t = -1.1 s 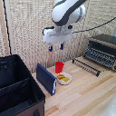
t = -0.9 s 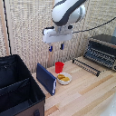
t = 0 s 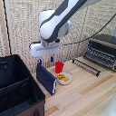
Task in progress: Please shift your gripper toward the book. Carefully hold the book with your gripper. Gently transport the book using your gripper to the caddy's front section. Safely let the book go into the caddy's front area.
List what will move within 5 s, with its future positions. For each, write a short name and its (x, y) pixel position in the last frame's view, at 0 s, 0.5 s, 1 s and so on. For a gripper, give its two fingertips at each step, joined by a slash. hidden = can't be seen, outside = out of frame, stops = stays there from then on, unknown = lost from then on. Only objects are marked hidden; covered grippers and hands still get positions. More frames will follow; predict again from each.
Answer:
dark blue book: (46, 79) (46, 79) (46, 79) (46, 79) (46, 75) (45, 70) (49, 57) (49, 48) (48, 45) (45, 46) (41, 47)
gripper: (52, 61)/(41, 63) (50, 68)/(40, 70) (50, 73)/(41, 76) (49, 73)/(41, 76) (46, 74)/(44, 75) (45, 66)/(43, 66) (48, 52)/(46, 52) (50, 41)/(47, 41) (51, 38)/(48, 39) (49, 39)/(46, 39) (47, 38)/(44, 37)

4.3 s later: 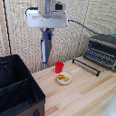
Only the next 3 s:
dark blue book: (46, 45) (42, 46) (38, 47) (34, 50) (29, 62) (21, 73) (16, 79)
gripper: (50, 38)/(47, 38) (48, 39)/(45, 39) (45, 36)/(42, 36) (40, 44)/(38, 43) (36, 53)/(34, 53) (28, 64)/(26, 63) (23, 71)/(21, 70)

